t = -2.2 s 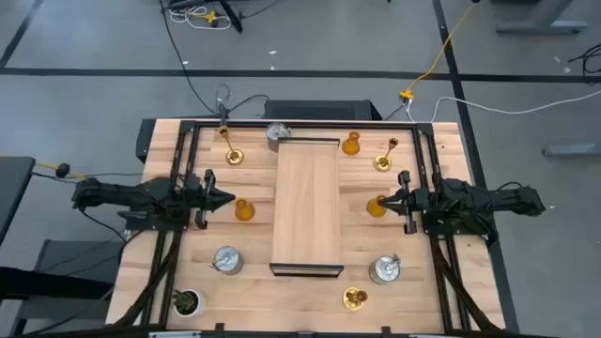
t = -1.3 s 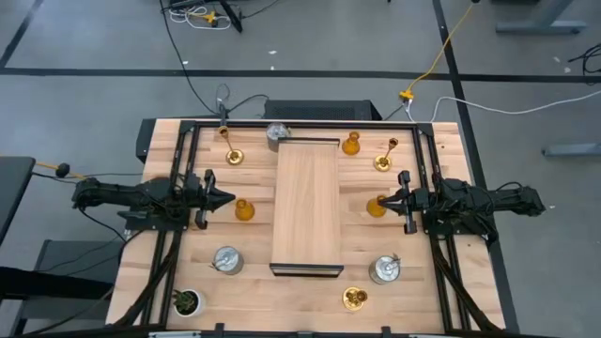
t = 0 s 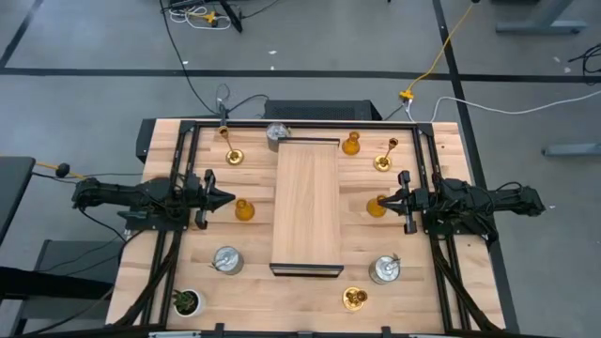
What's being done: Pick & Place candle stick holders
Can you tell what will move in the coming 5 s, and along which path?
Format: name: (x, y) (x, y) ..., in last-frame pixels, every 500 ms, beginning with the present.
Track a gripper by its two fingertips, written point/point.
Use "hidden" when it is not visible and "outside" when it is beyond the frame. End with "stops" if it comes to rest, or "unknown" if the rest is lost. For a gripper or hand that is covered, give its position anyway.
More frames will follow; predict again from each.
robot's right gripper: (378, 204)/(378, 202) (378, 204)/(378, 202) (378, 204)/(378, 202) (378, 204)/(378, 202) (378, 204)/(378, 202) (378, 201)/(378, 199) (379, 201)/(378, 200) (381, 199)/(381, 197) (396, 184)/(395, 182) (417, 168)/(416, 166) (419, 155)/(418, 153)

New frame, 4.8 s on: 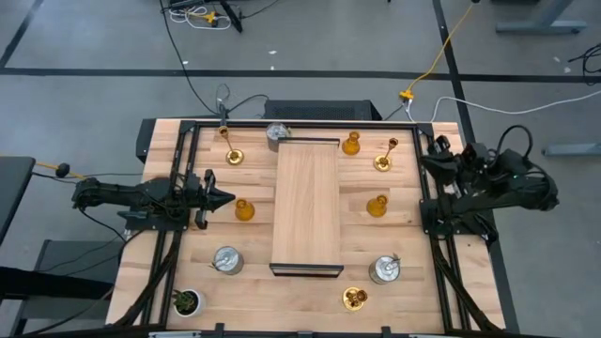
robot's right gripper: (420, 160)/(419, 158) (427, 142)/(426, 140) (422, 141)/(422, 139) (410, 152)/(410, 150) (402, 162)/(402, 160) (401, 161)/(401, 159) (395, 172)/(395, 166) (394, 174)/(394, 161) (394, 173)/(394, 159) (391, 172)/(392, 158) (382, 184)/(385, 165)

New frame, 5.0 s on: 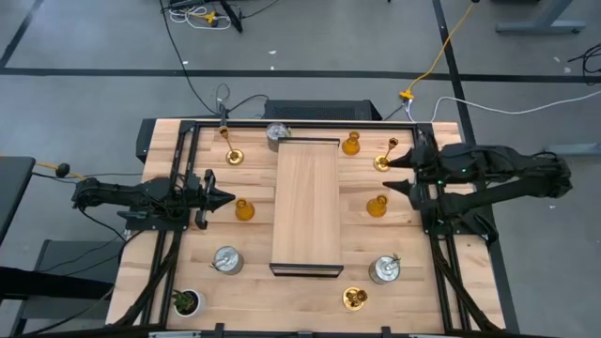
robot's right gripper: (382, 184)/(385, 165) (375, 194)/(380, 172) (377, 198)/(381, 176) (379, 207)/(382, 186) (380, 208)/(383, 188) (377, 206)/(382, 187) (376, 205)/(381, 186) (377, 207)/(380, 188) stops

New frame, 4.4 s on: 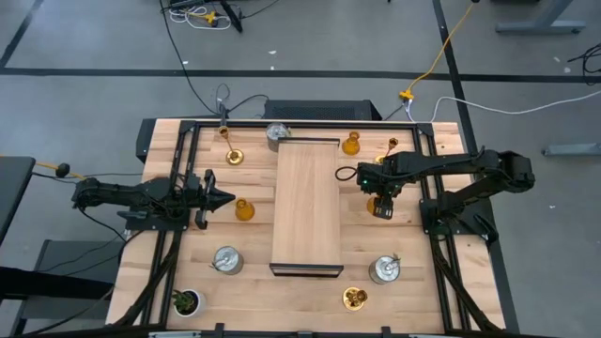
robot's right gripper: (378, 203)/(380, 192) (378, 202)/(380, 192) (378, 202)/(380, 192) (378, 203)/(382, 189) (383, 207)/(387, 188) (380, 204)/(384, 189) (381, 203)/(383, 193) (381, 202)/(383, 193) (387, 203)/(389, 194) (383, 194)/(385, 186) (378, 184)/(378, 183)

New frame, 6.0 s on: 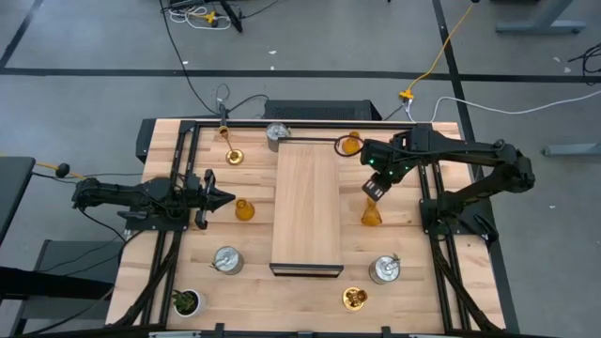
robot's right gripper: (376, 185)/(381, 180) (371, 181)/(386, 172) (372, 181)/(388, 173) (370, 193)/(385, 189) (369, 200)/(385, 198) (365, 200)/(381, 200) (363, 205)/(378, 205) (362, 206)/(378, 206) (366, 207)/(375, 207) stops

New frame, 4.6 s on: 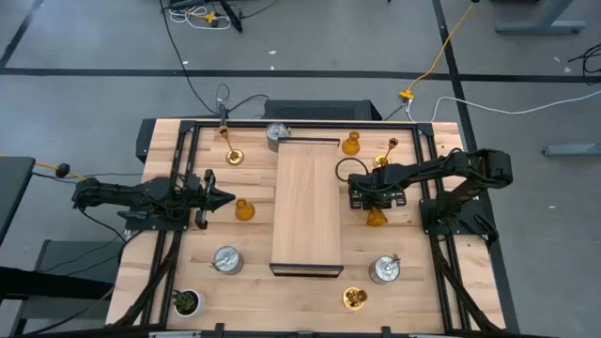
amber glass candlestick holder: (376, 213) (377, 213) (379, 211) (377, 201) (369, 180) (361, 159) (342, 143) (327, 151) (321, 153) (316, 153) (312, 153)
robot's right gripper: (368, 207)/(374, 207) (368, 207)/(375, 206) (370, 205)/(377, 204) (371, 198)/(377, 198) (362, 174)/(368, 173) (352, 148)/(358, 145) (330, 137)/(335, 131) (316, 145)/(320, 138) (307, 156)/(310, 149) (304, 151)/(308, 145) (302, 146)/(307, 140)

